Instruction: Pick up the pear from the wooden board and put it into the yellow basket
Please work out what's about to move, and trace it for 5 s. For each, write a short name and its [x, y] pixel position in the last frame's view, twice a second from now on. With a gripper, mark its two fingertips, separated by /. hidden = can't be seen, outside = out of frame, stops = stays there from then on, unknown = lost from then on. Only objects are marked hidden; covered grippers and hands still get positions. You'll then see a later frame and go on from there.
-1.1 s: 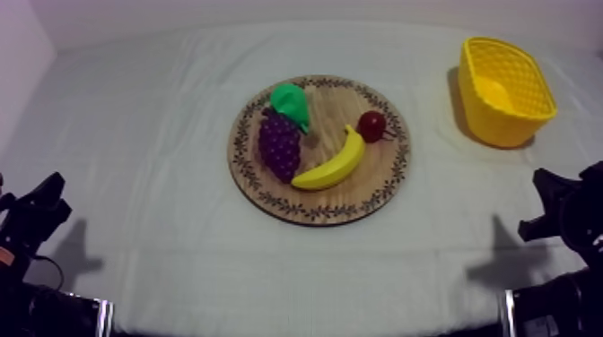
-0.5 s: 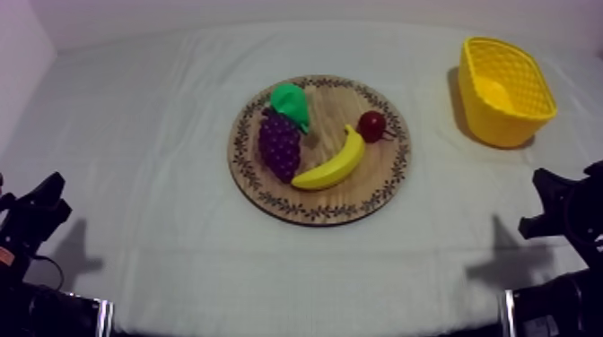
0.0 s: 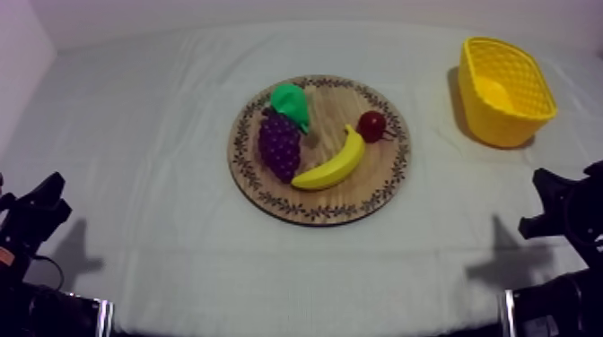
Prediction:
robot's right gripper: [545, 173]/[545, 173] [530, 174]/[530, 174] [505, 109]/[505, 109] [418, 26]/[419, 25] [335, 12]/[335, 12] [291, 38]/[316, 32] [270, 64]/[322, 47] [264, 98]/[314, 80] [266, 100]/[313, 84] [270, 105]/[309, 93] [273, 103]/[309, 90]

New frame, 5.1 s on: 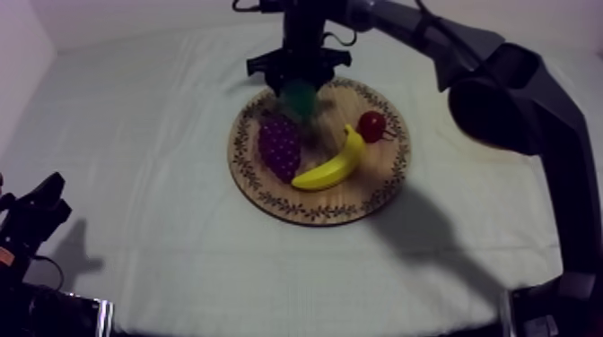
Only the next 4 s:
green pear: [299, 99] [378, 68] [457, 37] [536, 6] [515, 66] [508, 95] [505, 101] stops
robot's right gripper: [275, 95]/[312, 83] [318, 12]/[361, 5] outside outside [505, 49]/[539, 53] [495, 65]/[541, 70] [518, 27]/[561, 35] [563, 35]/[586, 41] [576, 115]/[578, 115]

